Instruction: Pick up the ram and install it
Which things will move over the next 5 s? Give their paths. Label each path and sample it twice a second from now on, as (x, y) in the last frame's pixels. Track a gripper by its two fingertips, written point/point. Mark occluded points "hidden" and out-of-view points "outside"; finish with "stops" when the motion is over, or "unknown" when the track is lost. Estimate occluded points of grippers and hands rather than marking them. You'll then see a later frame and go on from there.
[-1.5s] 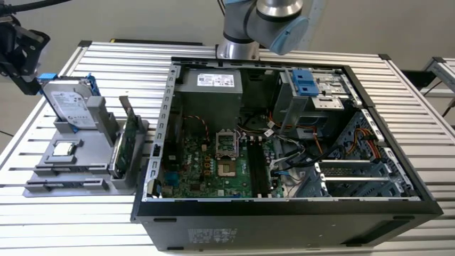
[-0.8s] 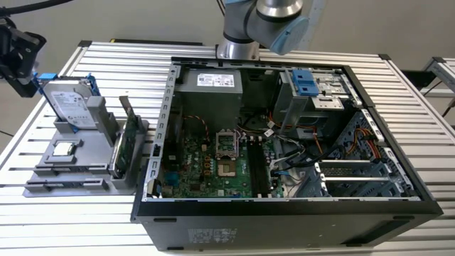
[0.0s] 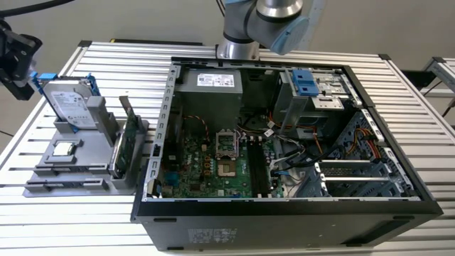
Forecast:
gripper: (28, 96)/(28, 96) (26, 98)/(26, 98) (25, 100)/(25, 100) (23, 101)/(23, 101) stops

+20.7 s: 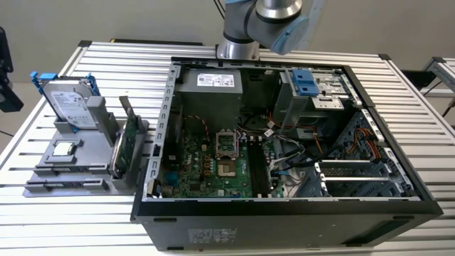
gripper: (15, 109)/(15, 109) (14, 110)/(14, 110) (13, 110)/(13, 110) (13, 110)/(13, 110) outside/(21, 87) outside/(22, 84) outside/(22, 84) outside/(23, 85) outside/(24, 87) outside/(25, 89) outside/(26, 90)

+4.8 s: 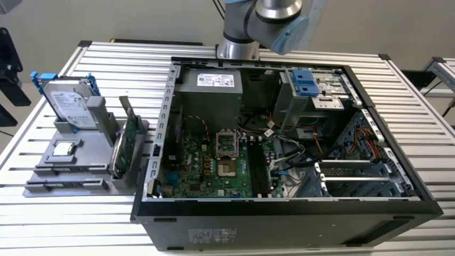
gripper: outside/(25, 90) outside/(26, 91) outside/(27, 93) outside/(28, 94) (0, 137)/(29, 95) (2, 138)/(29, 96) (4, 140)/(31, 98) (5, 142)/(32, 100) (7, 144)/(34, 102) (9, 145)/(35, 103) (10, 147)/(36, 105)

